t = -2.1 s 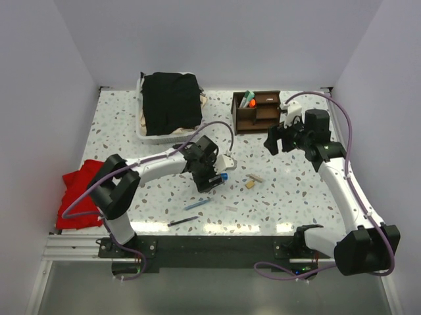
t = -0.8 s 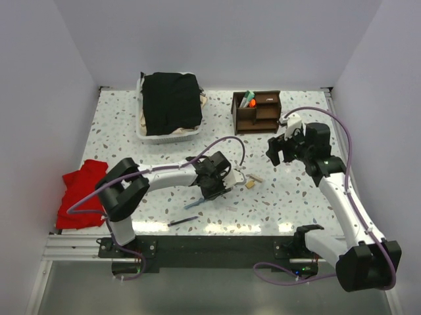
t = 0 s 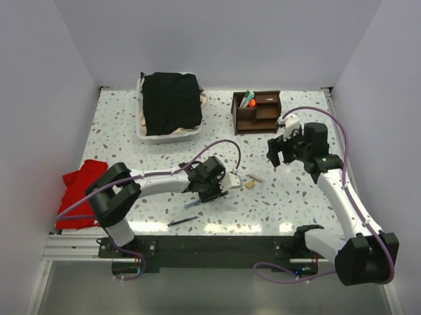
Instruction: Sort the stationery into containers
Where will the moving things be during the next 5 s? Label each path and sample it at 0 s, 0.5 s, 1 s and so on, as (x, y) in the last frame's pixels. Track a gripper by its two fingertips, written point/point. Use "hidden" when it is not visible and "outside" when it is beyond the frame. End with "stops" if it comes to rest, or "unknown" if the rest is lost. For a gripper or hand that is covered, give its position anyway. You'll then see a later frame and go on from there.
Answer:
light blue pen: (197, 203) (195, 200) (228, 132) (246, 101) (248, 99) (247, 100) (247, 100) stops
left gripper: (203, 201)/(226, 194) (201, 200)/(207, 198) (223, 135)/(229, 132) (251, 99)/(254, 96) (259, 88)/(260, 83) (256, 86)/(258, 81) (249, 92)/(251, 81) (239, 101)/(242, 80) (215, 130)/(222, 108) (181, 172)/(196, 154) (178, 174)/(193, 155)
right gripper: (274, 166)/(289, 162) (274, 166)/(289, 162) (276, 151)/(290, 148) (282, 150)/(296, 147) (283, 150)/(297, 148) (282, 151)/(297, 149) (282, 153)/(296, 150) (281, 155)/(295, 152) (269, 159)/(284, 163) (251, 165)/(267, 180) (241, 168)/(258, 182)

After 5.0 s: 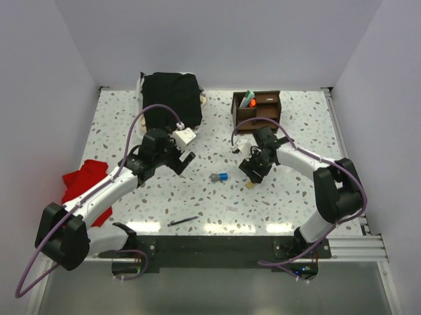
beige stick eraser: hidden (255, 178) (255, 178) (255, 178) (255, 178) (255, 178) (255, 178) (255, 178) (256, 178) (265, 143) (274, 131)
left gripper: (178, 174)/(193, 155) (178, 174)/(194, 155) (180, 173)/(196, 153) (184, 171)/(198, 151) (185, 171)/(199, 150) (185, 169)/(199, 149) (186, 169)/(200, 148) (186, 169)/(200, 148) (186, 169)/(200, 148) (187, 165)/(201, 145) (188, 163)/(201, 142)
right gripper: (241, 168)/(258, 182) (241, 163)/(256, 179) (261, 172)/(274, 191) (260, 178)/(274, 196) (259, 176)/(273, 193) (257, 171)/(270, 189) (254, 169)/(268, 186) (253, 172)/(265, 186) (255, 176)/(261, 184) (267, 145)/(272, 152) (275, 133)/(277, 139)

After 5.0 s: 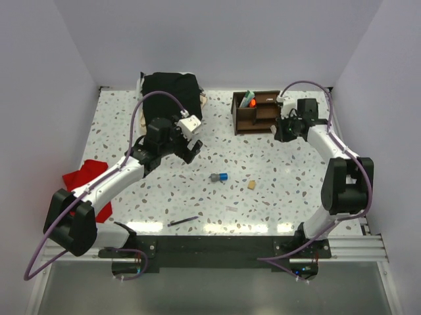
beige stick eraser: (274, 131) (275, 123) (274, 122) (273, 122) (273, 121) hidden hidden hidden hidden (274, 121) (274, 121)
right gripper: (275, 133)/(278, 138) (276, 125)/(278, 132) (276, 123)/(277, 131) (274, 122)/(276, 130) (272, 119)/(276, 129) (269, 113)/(274, 130) (263, 127)/(271, 147) (258, 147)/(267, 167) (255, 159)/(265, 179) (251, 168)/(262, 188) (251, 174)/(259, 186)

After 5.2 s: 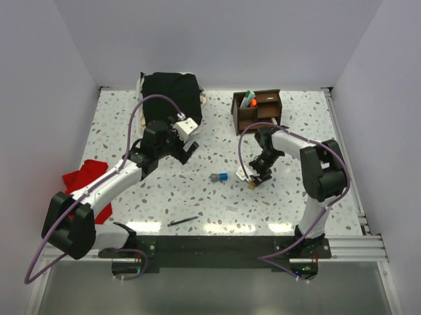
small yellow eraser: (252, 185) (252, 185) (252, 186) (252, 186) (251, 183) (251, 172) (256, 148) (265, 131) hidden hidden hidden
right gripper: (251, 177)/(257, 185) (250, 182)/(256, 186) (250, 183)/(255, 187) (250, 183)/(255, 187) (249, 180)/(254, 185) (249, 169)/(255, 175) (256, 144)/(259, 152) (265, 128)/(267, 137) (266, 123)/(268, 131) (265, 118)/(267, 127) (264, 118)/(267, 126)

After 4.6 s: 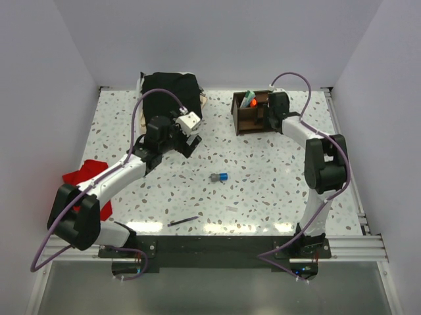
left gripper: (187, 157)/(200, 138) (187, 157)/(201, 137) (187, 156)/(201, 137) (187, 157)/(201, 138) (188, 162)/(205, 147) (175, 183)/(196, 170) (173, 193)/(193, 177) (184, 183)/(188, 159) (185, 184)/(192, 161) (183, 202)/(206, 188) (184, 212)/(210, 202)
right gripper: (265, 118)/(267, 127) (264, 118)/(267, 126) (260, 111)/(263, 127) (261, 111)/(264, 130) (255, 132)/(258, 153) (246, 161)/(251, 178) (245, 182)/(250, 199) (243, 187)/(250, 203) (235, 195)/(248, 208) (229, 203)/(250, 212) (245, 184)/(262, 197)

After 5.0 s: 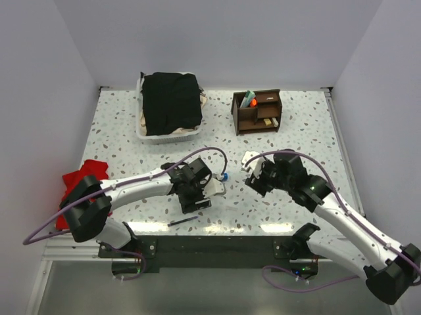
dark purple pen: (183, 221) (183, 221) (183, 217) (185, 213) hidden hidden hidden hidden (216, 176) stops
blue and grey cylinder: (219, 177) (219, 177) (219, 177) (219, 177) hidden (230, 152) (233, 149) (237, 146) (238, 145) (235, 149) (233, 155)
left gripper: (184, 213)/(210, 203) (178, 216)/(203, 210) (180, 216)/(194, 213) (183, 214)/(191, 213) (200, 193)/(206, 191) (209, 185)/(215, 182) (203, 184)/(214, 178) (194, 184)/(212, 175) (186, 184)/(208, 171) (181, 181)/(201, 165) (180, 179)/(199, 162)
right gripper: (247, 182)/(263, 196) (258, 153)/(267, 174) (260, 145)/(268, 167) (262, 142)/(270, 164) (271, 154)/(280, 176) (273, 160)/(283, 180) (266, 174)/(278, 190) (257, 191)/(272, 202) (243, 205)/(261, 211) (232, 209)/(251, 214) (228, 209)/(249, 215)

